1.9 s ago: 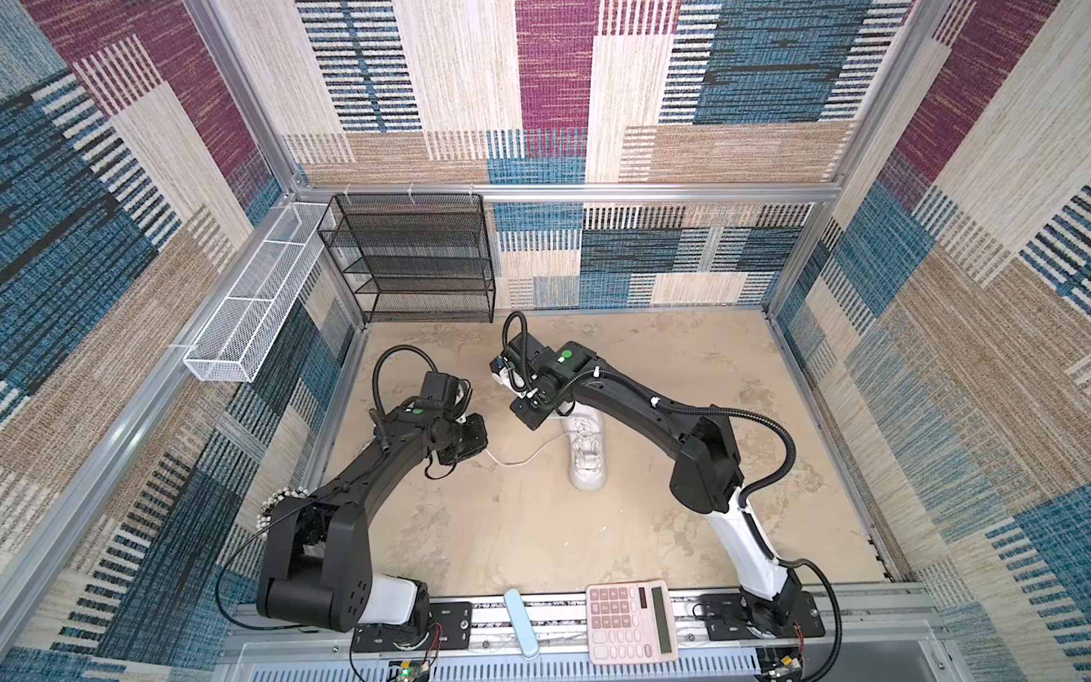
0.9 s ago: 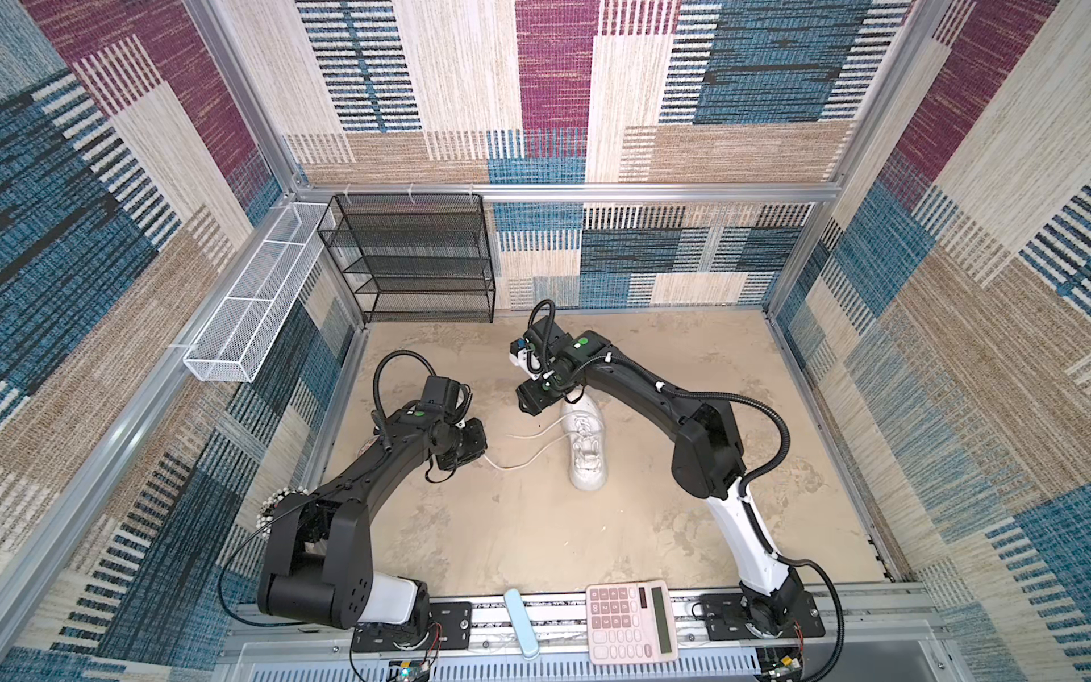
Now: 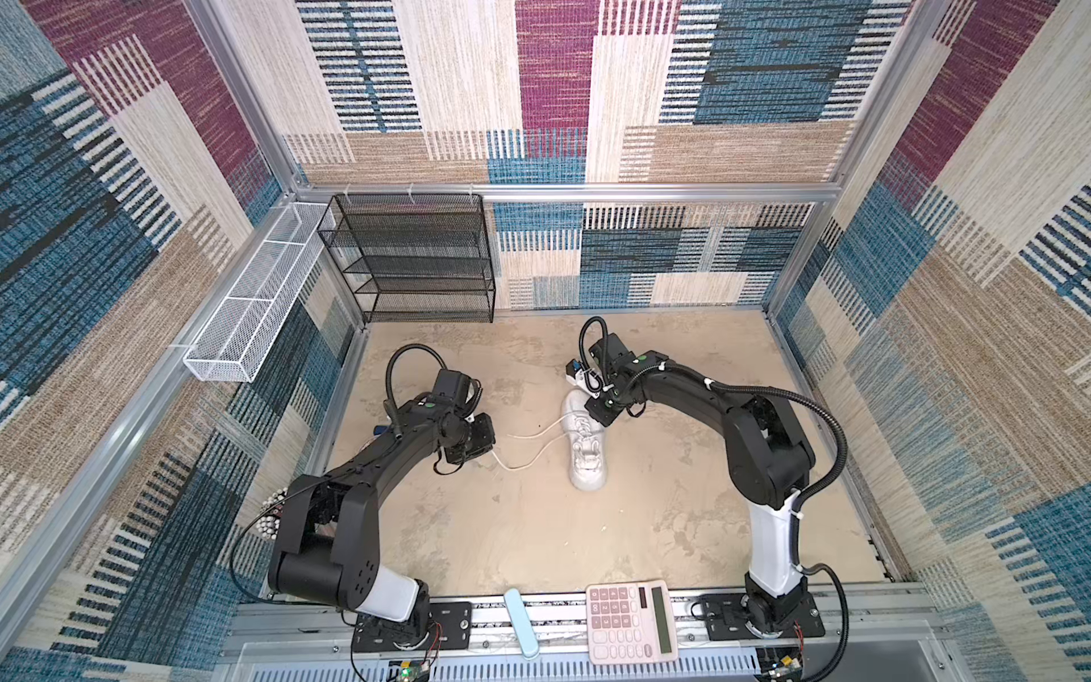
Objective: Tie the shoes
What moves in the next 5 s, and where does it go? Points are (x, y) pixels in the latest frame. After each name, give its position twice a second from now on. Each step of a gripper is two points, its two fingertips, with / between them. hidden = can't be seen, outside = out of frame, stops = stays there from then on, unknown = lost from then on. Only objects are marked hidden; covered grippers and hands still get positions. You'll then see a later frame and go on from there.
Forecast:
robot's left gripper: (491, 447)/(491, 447) (491, 447)/(491, 447) (493, 447)/(493, 447) (492, 448)/(492, 448) (487, 454)/(487, 454) (464, 462)/(481, 454) (432, 452)/(450, 442) (488, 456)/(501, 452) (521, 441)/(521, 441) (512, 445)/(512, 445) (515, 436)/(515, 436)
robot's right gripper: (592, 416)/(596, 411) (592, 419)/(592, 418) (588, 416)/(589, 416) (591, 433)/(593, 430) (588, 425)/(597, 416) (596, 407)/(609, 397) (608, 401)/(623, 391) (610, 405)/(625, 394) stops

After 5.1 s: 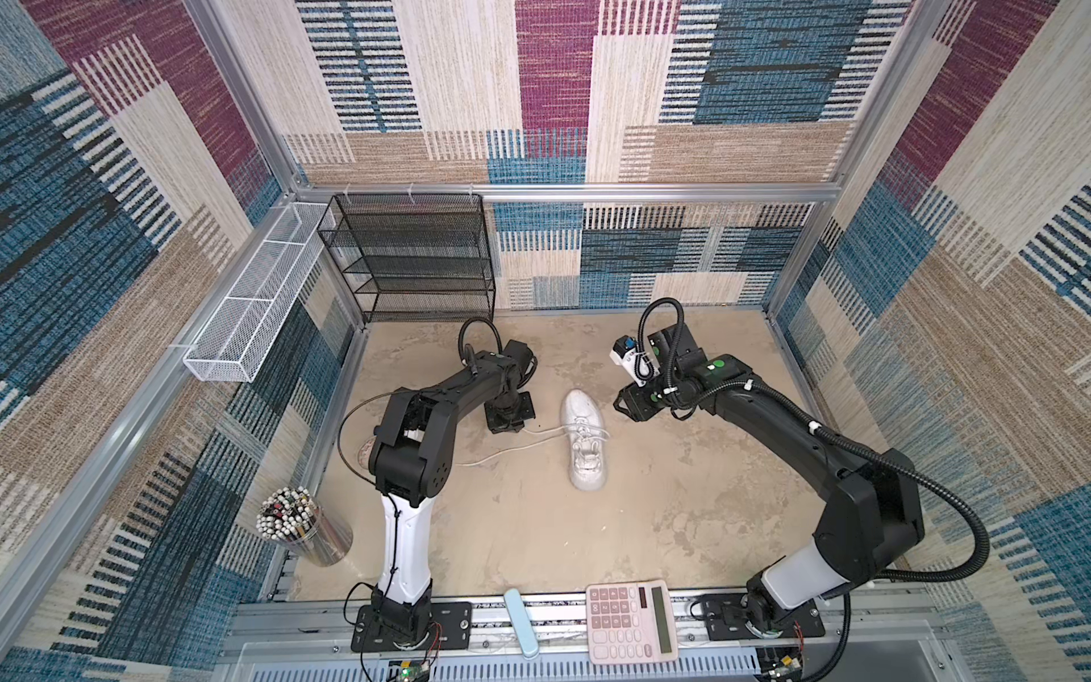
white shoelace: (545, 438) (545, 436) (549, 436) (549, 438) (549, 438) (552, 438) (565, 441) (572, 435) stops
robot's left gripper: (517, 430)/(517, 430) (514, 430)/(515, 430) (529, 435)/(546, 438) (539, 438)/(553, 445) (546, 441)/(555, 447) (552, 443)/(552, 443) (575, 429)/(576, 429) (591, 415)/(591, 415) stops
robot's right gripper: (615, 406)/(630, 396) (616, 405)/(631, 395) (618, 404)/(633, 393) (619, 405)/(634, 394) (619, 403)/(635, 393) (622, 403)/(637, 393) (628, 404)/(644, 396) (627, 413)/(641, 408) (610, 417)/(619, 415) (600, 418)/(606, 417) (597, 417)/(597, 417)

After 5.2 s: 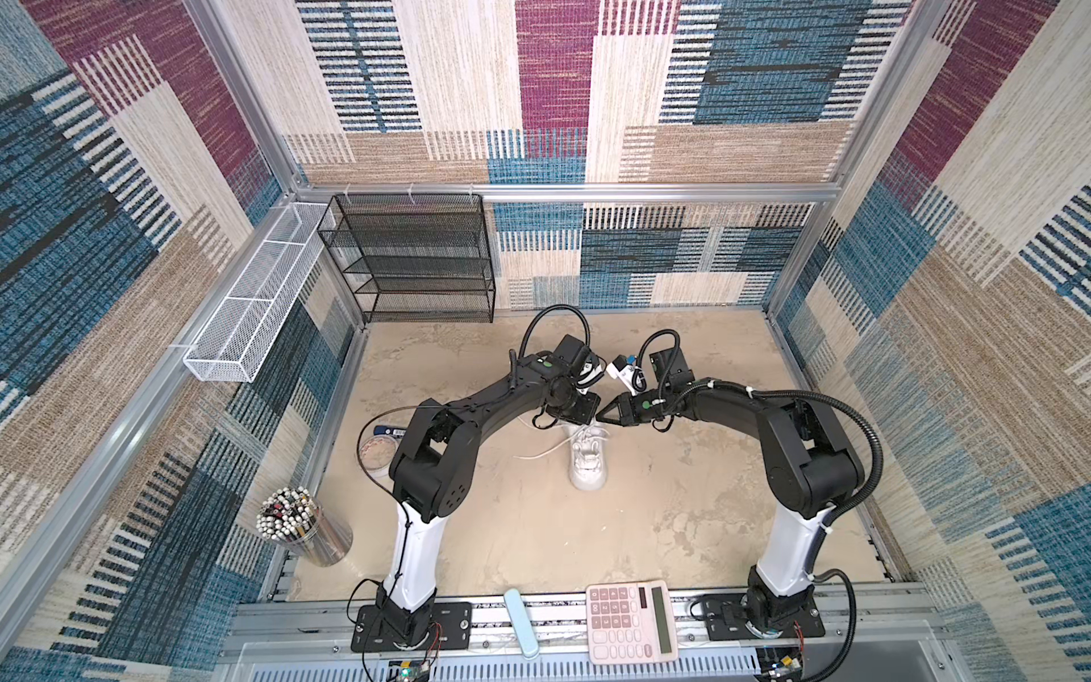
robot's left gripper: (591, 419)/(591, 419) (590, 420)/(591, 420) (590, 420)/(591, 420) (575, 414)/(585, 417) (567, 422)/(576, 424) stops

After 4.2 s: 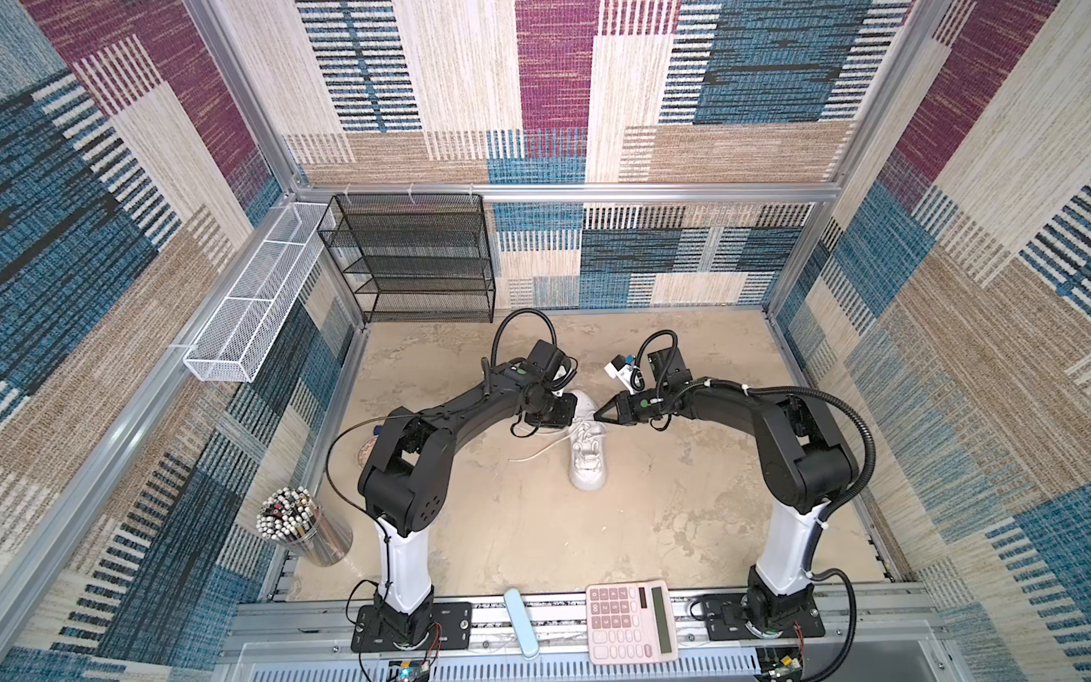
robot's right gripper: (595, 417)/(595, 417) (589, 407)/(589, 407) (588, 412)/(589, 412) (588, 415)/(594, 417) (600, 414)/(608, 417) (609, 442)/(609, 443) (601, 441)/(601, 441) (596, 437)/(596, 438) stops

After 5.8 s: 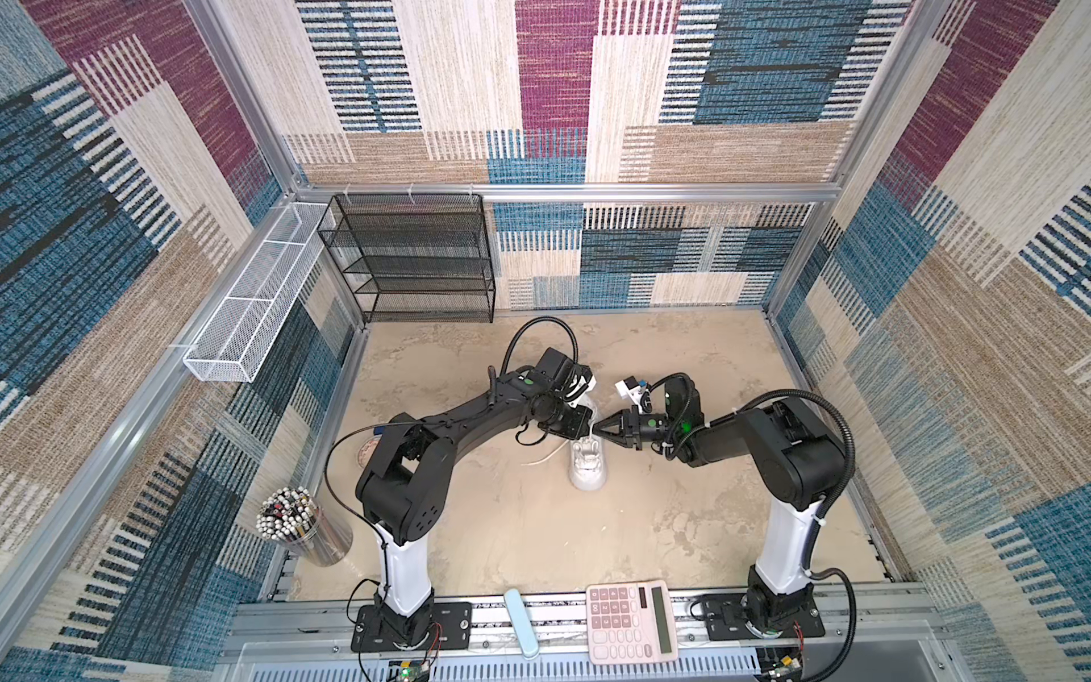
robot's left gripper: (589, 433)/(589, 433) (589, 433)/(589, 433) (587, 431)/(587, 431) (588, 431)/(588, 431) (588, 432)/(588, 432) (573, 417)/(585, 419) (579, 409)/(601, 414) (587, 408)/(607, 412) (592, 415)/(606, 419) (594, 411)/(594, 411) (588, 410)/(588, 410)

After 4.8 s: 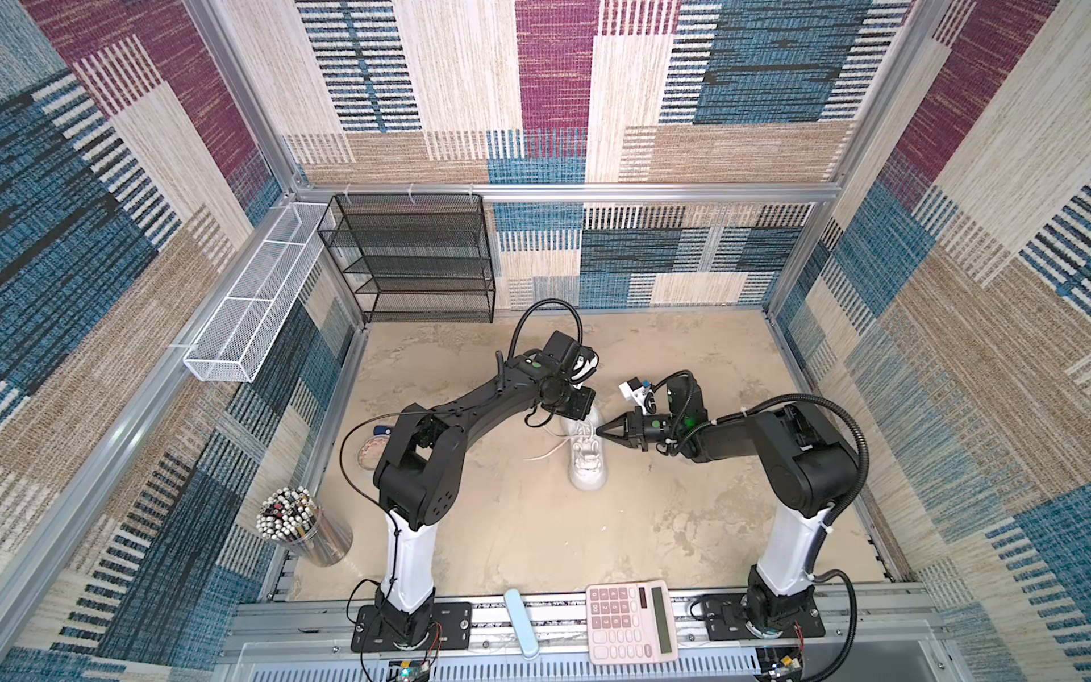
robot's left gripper: (589, 411)/(589, 411) (590, 410)/(591, 410) (583, 403)/(584, 403) (566, 399)/(567, 399) (559, 400)/(560, 400) (557, 403)/(558, 403) (557, 401)/(558, 401) (555, 404)/(556, 404) (545, 405)/(546, 405) (556, 402)/(557, 402) (549, 396)/(570, 393)
robot's right gripper: (597, 432)/(597, 432) (603, 435)/(603, 435) (609, 442)/(609, 442) (624, 447)/(624, 447) (635, 452)/(635, 452) (639, 452)/(639, 452) (641, 446)/(641, 446) (641, 444)/(641, 444) (649, 440)/(649, 440) (649, 431)/(650, 432) (636, 420)/(644, 425)

